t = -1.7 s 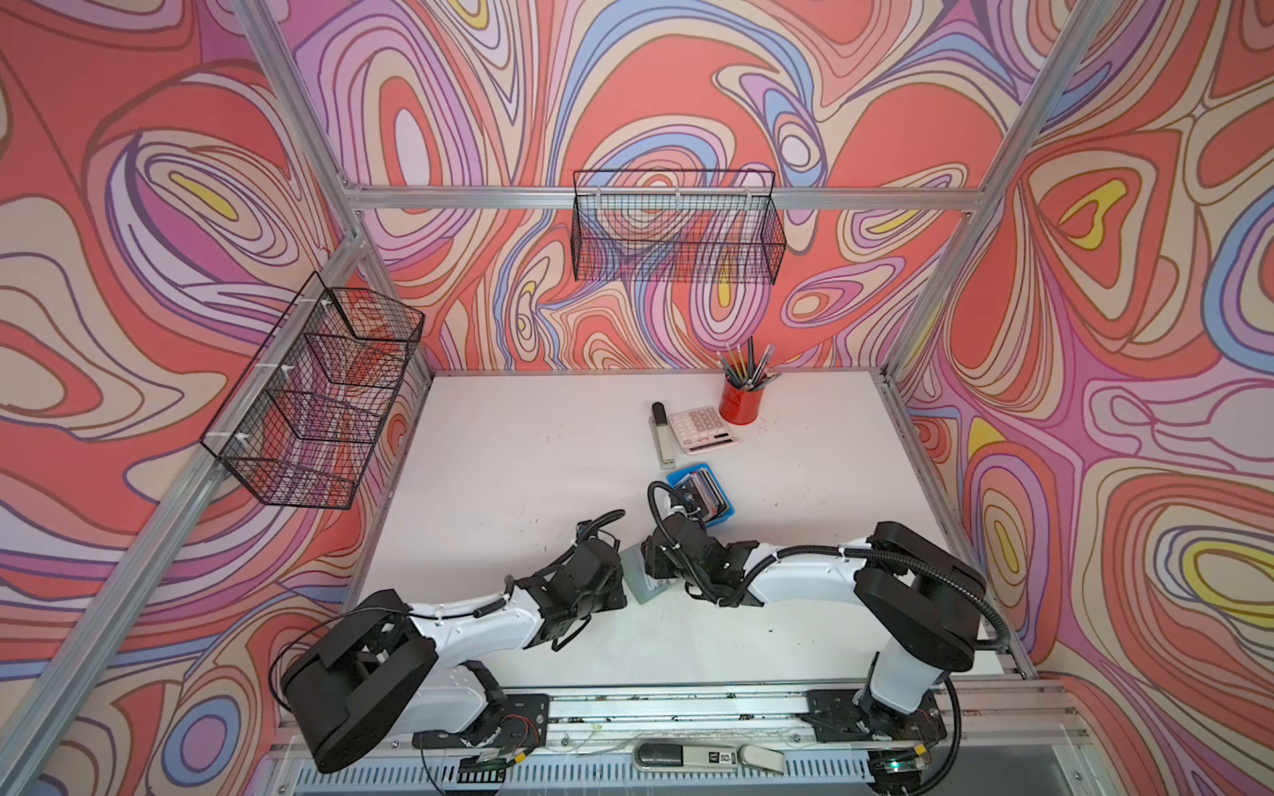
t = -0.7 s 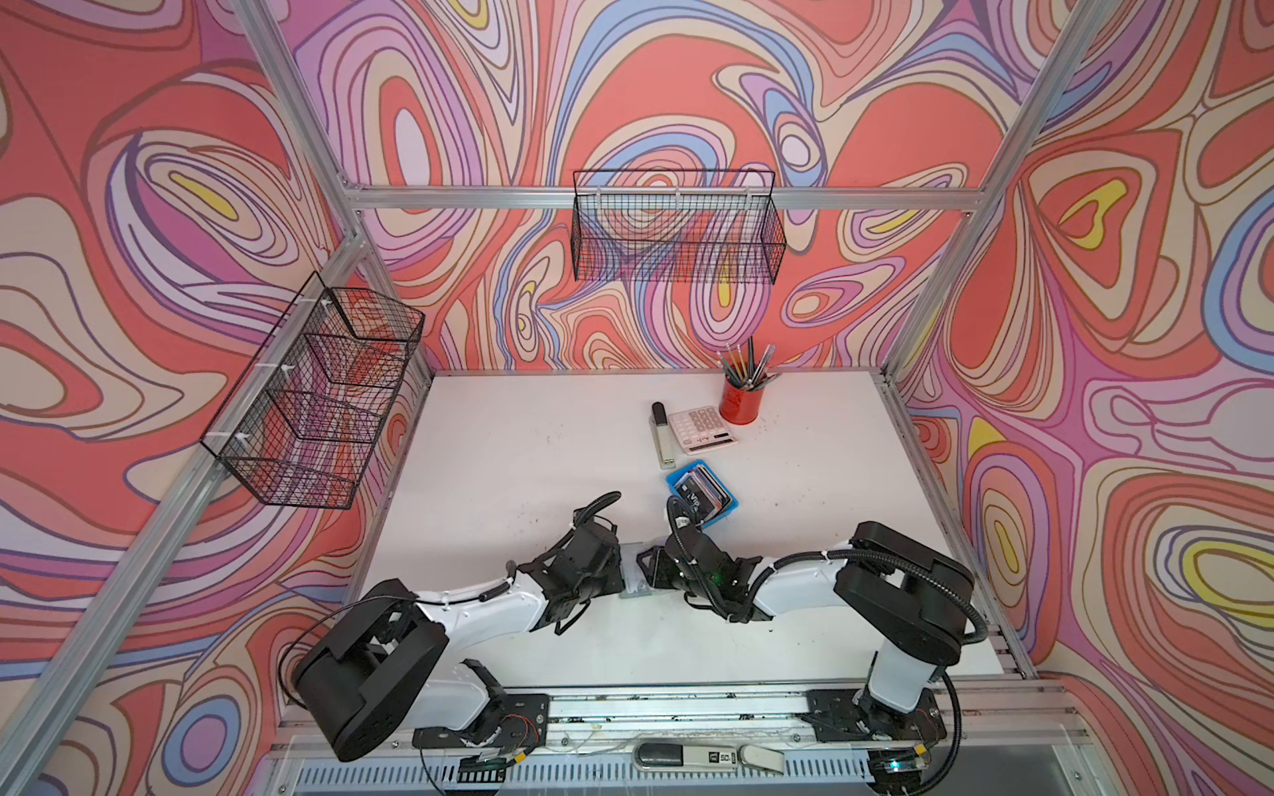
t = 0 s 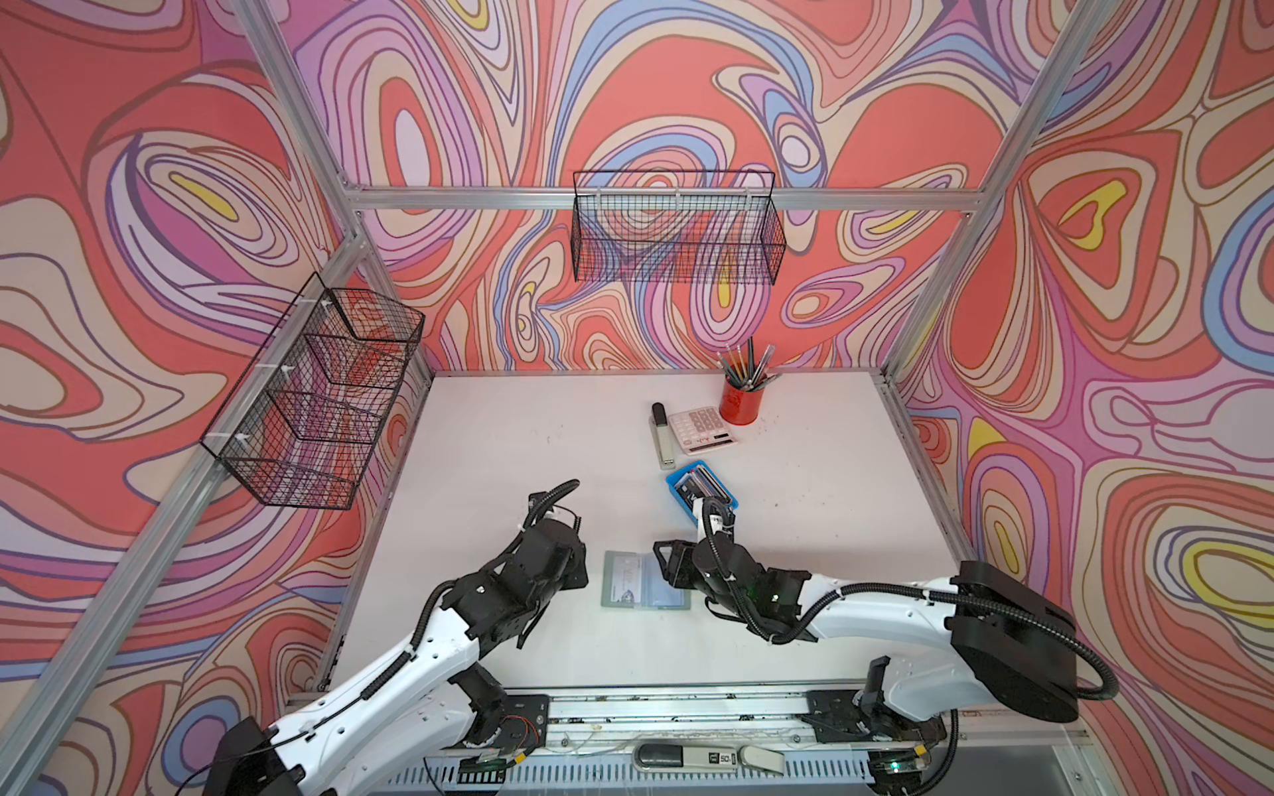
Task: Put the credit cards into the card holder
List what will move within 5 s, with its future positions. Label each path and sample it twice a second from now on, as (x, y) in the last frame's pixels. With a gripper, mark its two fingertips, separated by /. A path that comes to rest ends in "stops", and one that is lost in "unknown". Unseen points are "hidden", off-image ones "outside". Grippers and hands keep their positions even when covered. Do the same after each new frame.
robot's left gripper: (562, 547)/(584, 544) (539, 551)/(564, 550) (545, 561)/(571, 559) (565, 543)/(595, 538) (571, 558)/(598, 553) (578, 566)/(603, 558) (594, 578)/(617, 570) (600, 577)/(623, 569) (600, 578)/(623, 569) (606, 580)/(623, 574) (612, 582)/(626, 576)
robot's right gripper: (656, 545)/(674, 548) (670, 559)/(691, 560) (673, 564)/(697, 566) (681, 556)/(706, 558) (682, 570)/(704, 571) (673, 565)/(692, 565) (649, 582)/(673, 580) (655, 577)/(678, 576) (648, 577)/(671, 577) (639, 578)/(657, 578) (637, 576)/(651, 577)

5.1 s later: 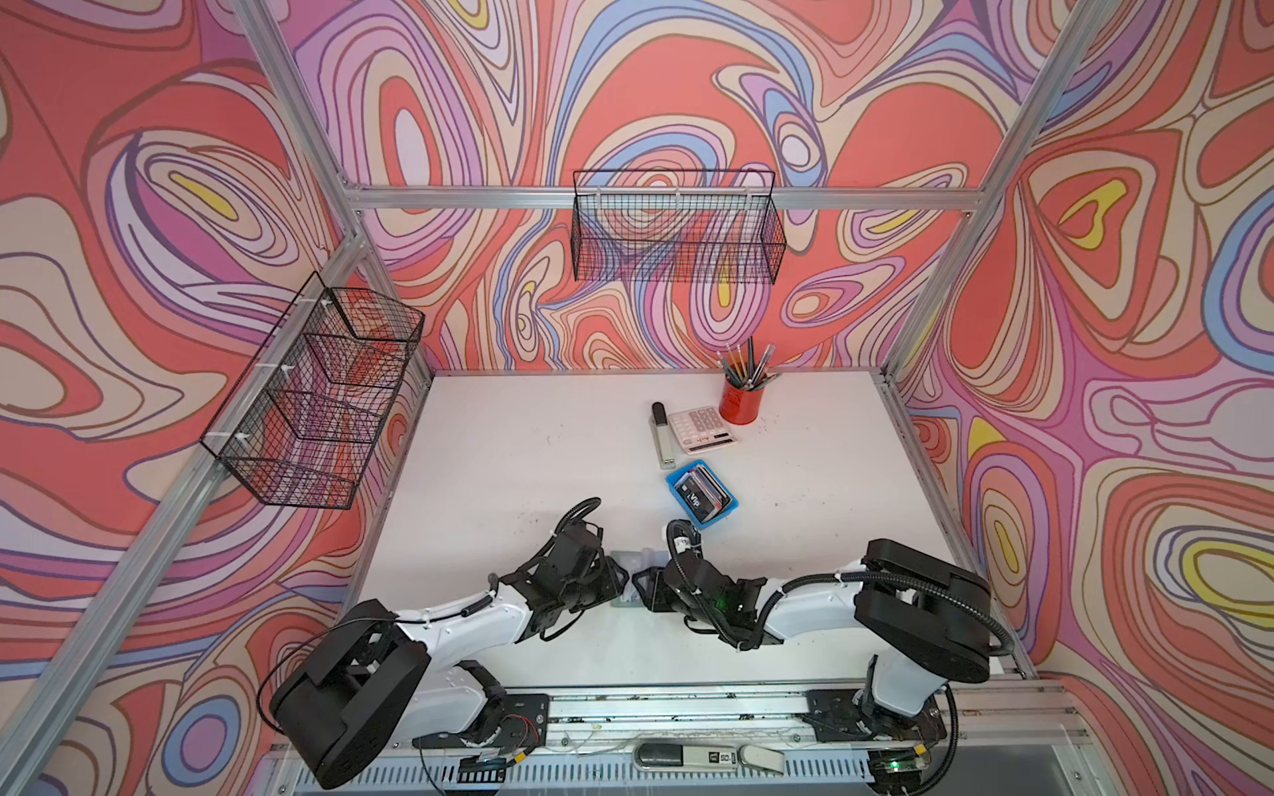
robot's left gripper: (614, 582)/(628, 576) (606, 574)/(621, 567) (590, 555)/(608, 549) (637, 530)/(649, 528) (648, 552)/(655, 550) (646, 553)/(651, 551) (645, 553)/(649, 551) (615, 534)/(625, 531) (561, 548)/(592, 536) (588, 571)/(613, 563) (609, 590)/(633, 584)
robot's right gripper: (633, 578)/(646, 579) (625, 580)/(637, 580) (622, 582)/(634, 582) (616, 582)/(626, 582) (617, 583)/(626, 583) (618, 566)/(635, 565) (642, 582)/(662, 582) (609, 583)/(625, 583) (613, 576)/(630, 575) (696, 515)/(721, 520) (737, 495)/(770, 505)

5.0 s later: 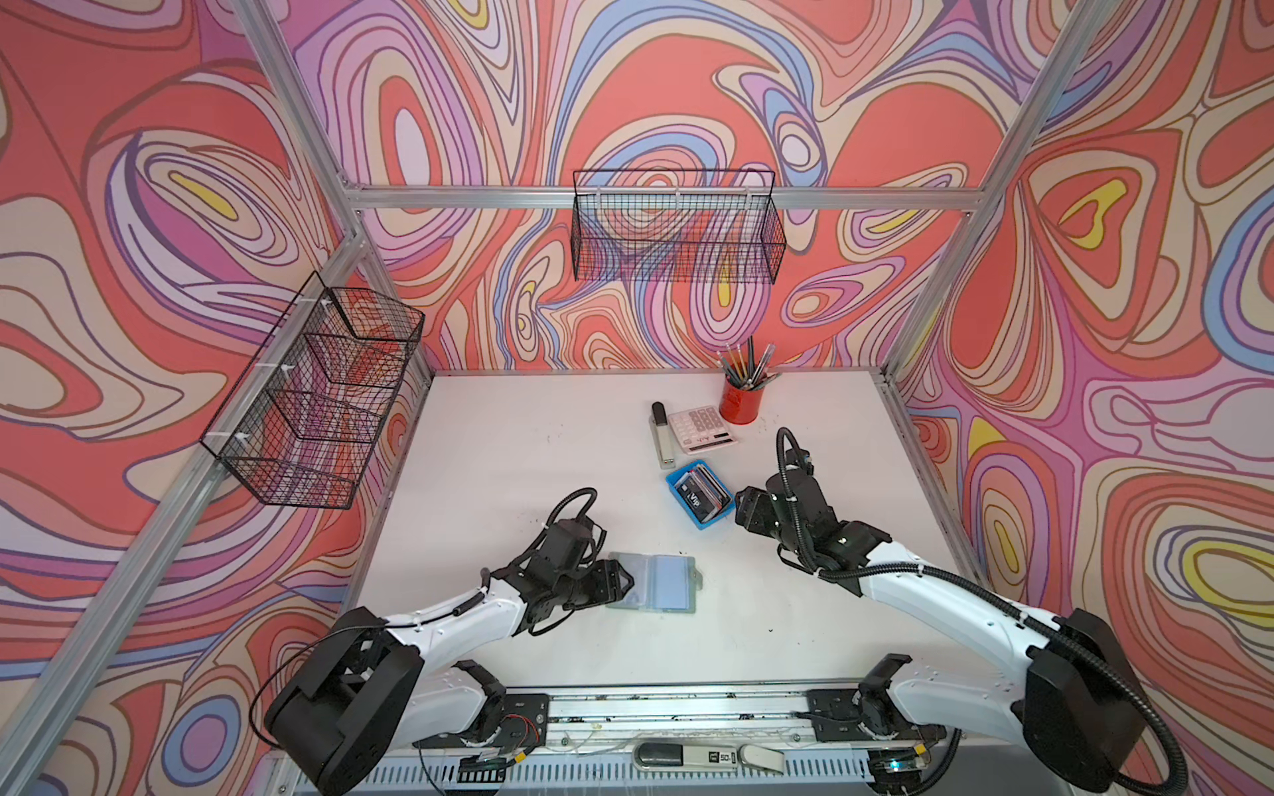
robot's left gripper: (609, 590)/(633, 584) (568, 567)/(598, 562) (526, 572)/(560, 566) (513, 576)/(547, 568) stops
robot's right gripper: (737, 495)/(770, 505) (719, 482)/(758, 485) (699, 491)/(738, 487) (697, 494)/(734, 488) (709, 490)/(733, 487) (716, 490)/(736, 488) (719, 487)/(734, 485) (707, 483)/(722, 482) (687, 489)/(706, 489) stops

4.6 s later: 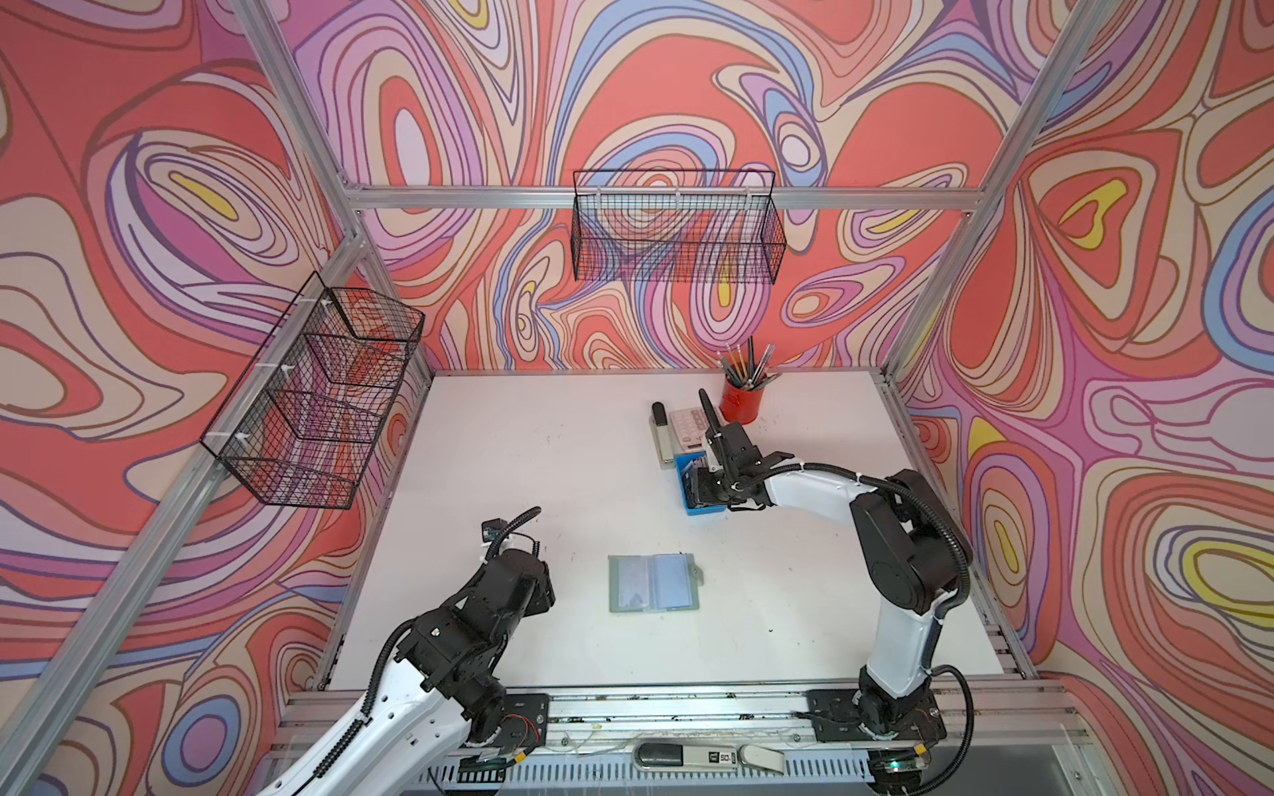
yellow credit card: hidden hidden hidden hidden hidden (723, 474) (731, 509) (679, 568) (662, 583) (688, 562) (677, 573)
robot's left gripper: (512, 575)/(546, 567) (512, 575)/(546, 567) (512, 576)/(545, 568) (512, 576)/(545, 568) (512, 576)/(545, 568) (513, 577)/(547, 569) (528, 577)/(560, 570) (565, 584)/(591, 578) (572, 610)/(596, 603) (560, 584)/(586, 576) (569, 581)/(594, 572)
robot's right gripper: (688, 490)/(708, 490) (694, 481)/(714, 481) (705, 479)/(720, 480) (714, 480)/(730, 480) (725, 478)/(725, 478) (737, 466)/(737, 466) (738, 515)/(738, 515) (681, 581)/(681, 581) (668, 590)/(668, 590) (705, 562)/(705, 562) (686, 579)/(686, 579)

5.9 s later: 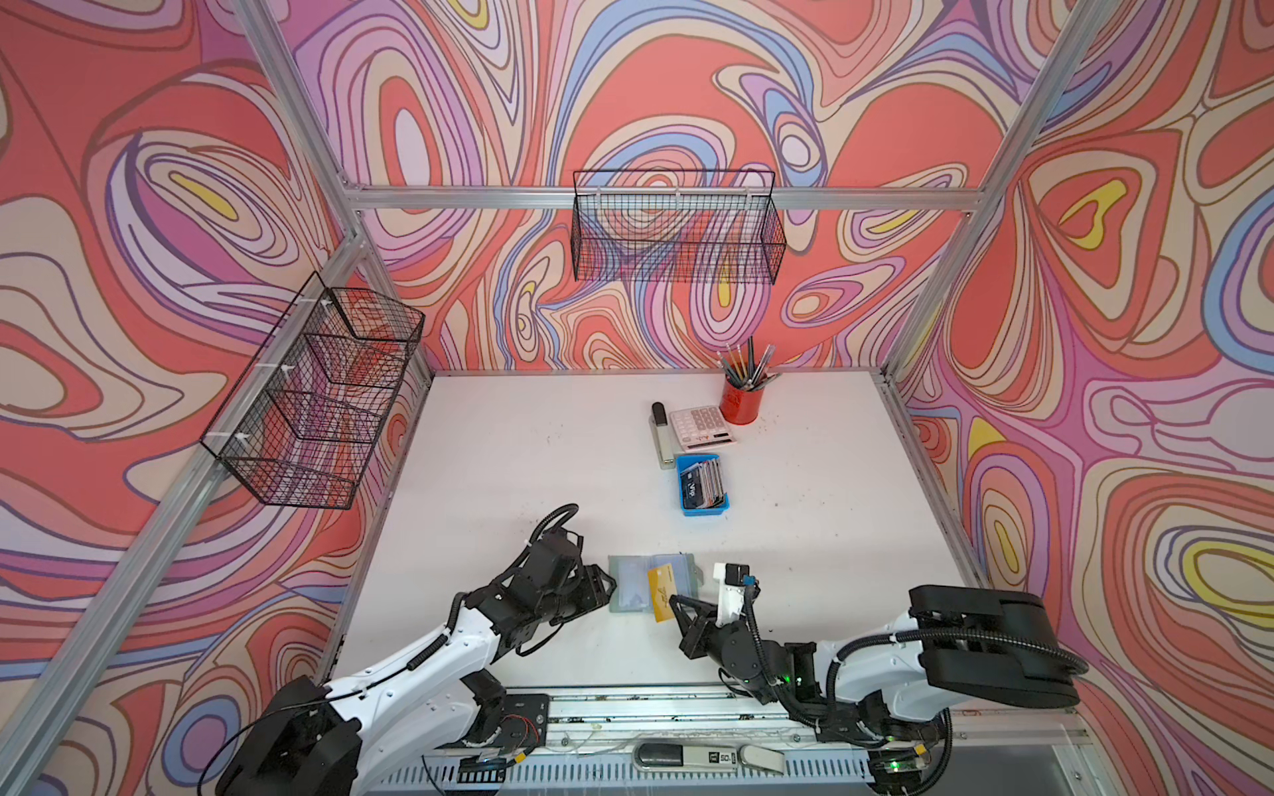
yellow credit card: (661, 591) (656, 579) (655, 577) (656, 579) (653, 578) (650, 577) (646, 578) (641, 578) stops
robot's right gripper: (672, 598)/(672, 598) (667, 580)/(667, 580) (663, 582)/(663, 582) (666, 583)/(666, 583) (667, 583)/(667, 583) (661, 582)/(661, 582) (656, 586)/(656, 586) (654, 589)/(654, 589) (645, 588)/(645, 588) (647, 581)/(654, 583) (649, 576)/(659, 577)

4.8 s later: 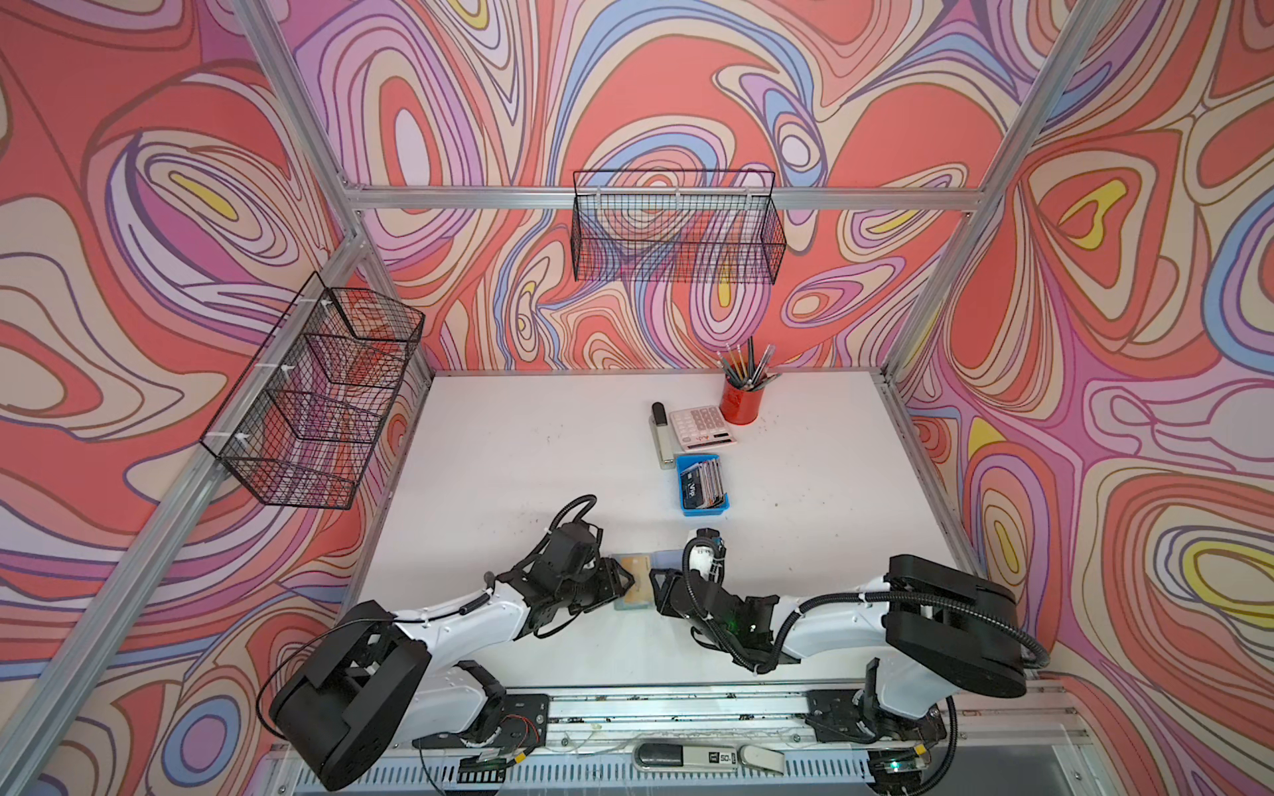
robot's right gripper: (652, 572)/(665, 575) (640, 580)/(647, 581) (648, 562)/(661, 564) (667, 571)/(681, 572) (671, 573)/(685, 574) (674, 573)/(688, 574) (668, 571)/(679, 572) (665, 562)/(676, 563) (646, 577)/(650, 577) (638, 579)/(642, 579) (634, 579)/(639, 579)

